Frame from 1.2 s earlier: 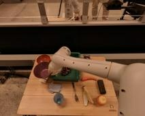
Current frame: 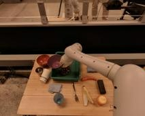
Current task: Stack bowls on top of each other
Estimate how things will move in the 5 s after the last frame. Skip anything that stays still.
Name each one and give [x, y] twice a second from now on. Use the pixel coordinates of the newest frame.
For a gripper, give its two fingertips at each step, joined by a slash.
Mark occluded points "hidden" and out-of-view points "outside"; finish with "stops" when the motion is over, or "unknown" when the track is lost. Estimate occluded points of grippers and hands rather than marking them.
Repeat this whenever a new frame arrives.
purple bowl: [55, 62] [54, 60] [54, 59] [53, 58] [52, 57] [51, 56] [51, 55] [50, 54] [49, 53] [49, 52] [47, 53]
robot's right gripper: [62, 65]/[62, 64] [62, 62]/[62, 61] [61, 58]/[61, 58] [60, 56]/[58, 55] [59, 56]/[58, 55] [58, 57]/[56, 55] [59, 56]/[56, 55] [58, 56]/[56, 55] [57, 56]/[55, 55] [57, 56]/[55, 54] [54, 56]/[54, 55]

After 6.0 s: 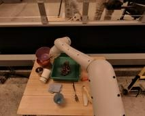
purple bowl: [43, 54] [42, 55] [42, 56] [42, 57] stops
robot's right gripper: [51, 56]/[51, 56] [52, 58]/[48, 56] [56, 59]/[44, 54] [56, 60]/[44, 54] [56, 59]/[44, 54] [56, 58]/[44, 53] stops

